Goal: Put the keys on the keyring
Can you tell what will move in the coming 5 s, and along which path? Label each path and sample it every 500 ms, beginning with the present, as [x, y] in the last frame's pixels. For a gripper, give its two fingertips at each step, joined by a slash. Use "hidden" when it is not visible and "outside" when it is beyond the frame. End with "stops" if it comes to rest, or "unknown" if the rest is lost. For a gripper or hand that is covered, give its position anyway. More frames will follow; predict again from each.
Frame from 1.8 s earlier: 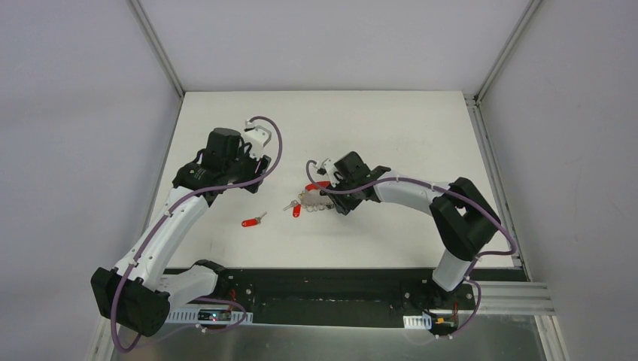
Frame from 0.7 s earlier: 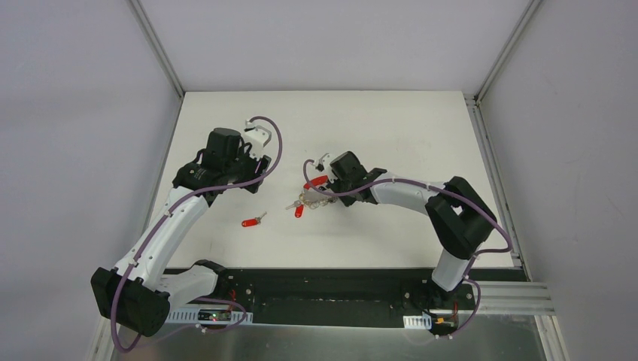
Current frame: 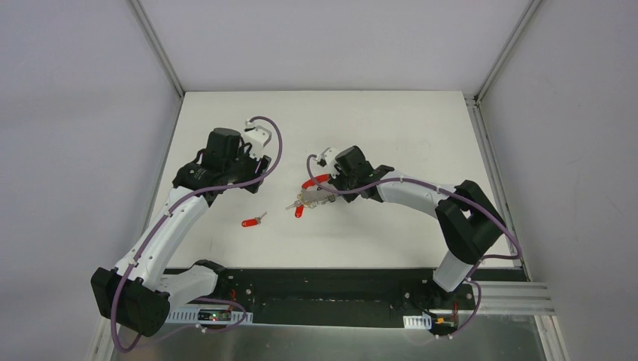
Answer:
metal keyring holder with red handle: [319, 191] [324, 191] [328, 191] [327, 191] [326, 191] [325, 191] [324, 191] [331, 189] [338, 186] [329, 181] [328, 187]
key with blue tag: hidden [345, 197] [351, 203] [352, 204] hidden [352, 204] [352, 204] hidden hidden [337, 176] [337, 179]
robot's left gripper: [244, 168]/[262, 180] [259, 171]/[273, 185] [286, 165]/[295, 179] [279, 173]/[289, 188] [272, 175]/[284, 189] [272, 175]/[284, 190] [271, 176]/[283, 190] [271, 175]/[282, 190] [279, 170]/[289, 185] [303, 156]/[310, 170] [320, 163]/[323, 177]
robot's right gripper: [343, 192]/[343, 192] [345, 184]/[345, 184] [344, 175]/[344, 175] [346, 202]/[350, 196] [343, 207]/[347, 201] [343, 199]/[348, 194] [344, 199]/[346, 197] [348, 191]/[348, 191] [346, 174]/[346, 174] [337, 171]/[337, 171] [334, 171]/[334, 171]

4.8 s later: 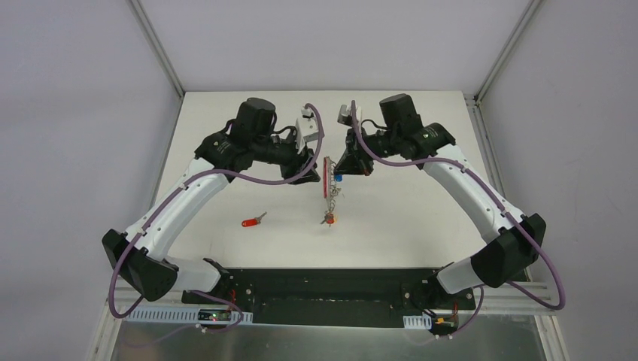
metal keyring holder with red handle: [329, 184] [326, 193] [326, 195] [327, 195] [328, 198] [325, 207] [324, 210] [323, 213] [322, 213] [325, 208] [330, 203]
key with blue tag: [338, 179] [336, 181] [337, 184] [338, 186] [332, 185] [333, 196] [331, 194] [330, 201] [329, 201] [332, 191] [338, 188]
robot's left gripper: [317, 164]/[321, 177] [326, 167]/[328, 180] [328, 170]/[329, 179] [330, 173]/[330, 176] [327, 179]/[327, 182] [326, 189]/[326, 192] [327, 191]/[327, 193] [324, 193]/[324, 196] [322, 195]/[322, 197] [328, 188]/[328, 190] [334, 183]/[335, 185]
robot's right gripper: [335, 172]/[335, 172] [333, 174]/[333, 174] [332, 177]/[332, 177] [333, 179]/[333, 179] [338, 179]/[339, 170] [340, 194]/[342, 179] [330, 195]/[331, 190] [334, 188]/[334, 188] [338, 186]/[338, 182] [338, 182]/[338, 176] [339, 179]/[338, 176]

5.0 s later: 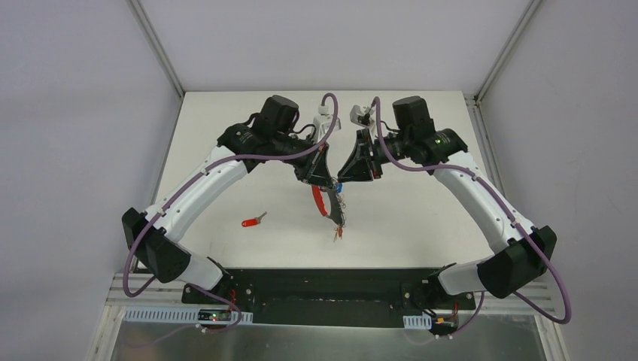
metal keyring holder with red handle: [330, 202] [330, 202] [332, 206] [333, 199] [333, 195] [336, 191] [335, 192] [334, 193] [334, 193] [324, 195] [322, 204]
robot's left gripper: [334, 183]/[335, 185] [336, 183]/[336, 184] [334, 182]/[335, 184] [332, 176]/[333, 178] [331, 175]/[332, 178] [327, 175]/[329, 184] [330, 171]/[331, 181] [338, 176]/[338, 182] [337, 178]/[337, 180] [328, 179]/[328, 182] [326, 186]/[325, 189]

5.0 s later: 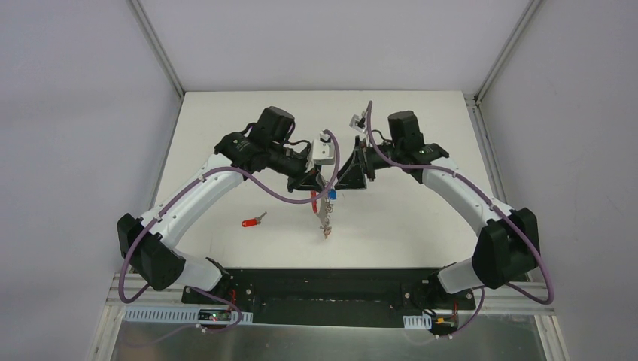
robot's right gripper: [335, 186]/[337, 176] [331, 192]/[330, 188] [333, 183]/[333, 183] [332, 174]/[334, 172] [338, 184]/[338, 178] [328, 194]/[328, 190] [327, 190]/[326, 188] [326, 187]/[325, 187] [324, 186]/[324, 185] [321, 181]/[321, 180] [330, 172]/[330, 171]

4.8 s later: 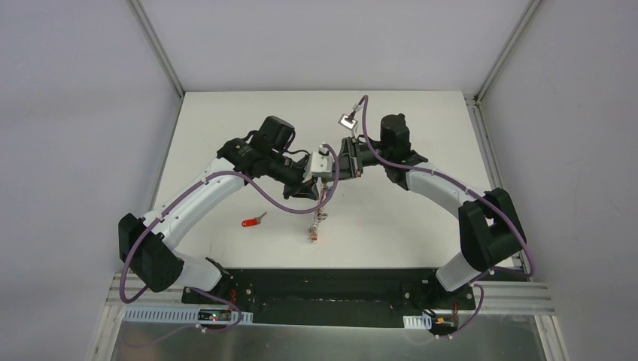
key with blue tag: hidden hidden [325, 182] hidden [332, 193] [331, 195] [330, 197] [329, 198] hidden hidden hidden
robot's left gripper: [320, 194]/[319, 197] [321, 195]/[321, 198] [326, 185]/[326, 187] [328, 186]/[329, 188] [329, 192]/[329, 194] [329, 194]/[329, 196] [329, 195]/[329, 197] [328, 197]/[328, 199] stops
robot's right gripper: [322, 179]/[322, 178] [336, 173]/[336, 171] [343, 181]/[343, 177] [335, 195]/[334, 190] [335, 199]/[334, 193] [333, 199]/[333, 193] [332, 199]/[332, 195] [330, 201]/[330, 197] [329, 204]/[329, 199] [330, 208]/[329, 204] [329, 205]/[329, 205]

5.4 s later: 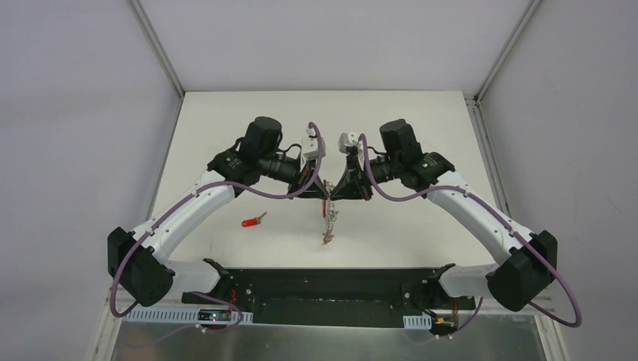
metal keyring holder with red handle: [328, 205] [334, 201] [340, 212] [349, 212] [355, 211] [360, 212] stops
robot's left gripper: [329, 192]/[329, 194] [326, 185]/[326, 195] [314, 176]/[318, 194] [304, 171]/[311, 188] [297, 173]/[305, 189] [294, 176]/[303, 192] [286, 182]/[296, 197] [260, 193]/[270, 212] [260, 206]/[259, 221] [262, 212]/[258, 221] [261, 214]/[257, 222]
robot's right gripper: [331, 197]/[331, 197] [336, 193]/[336, 193] [341, 204]/[341, 204] [354, 206]/[354, 206] [361, 210]/[361, 210] stops

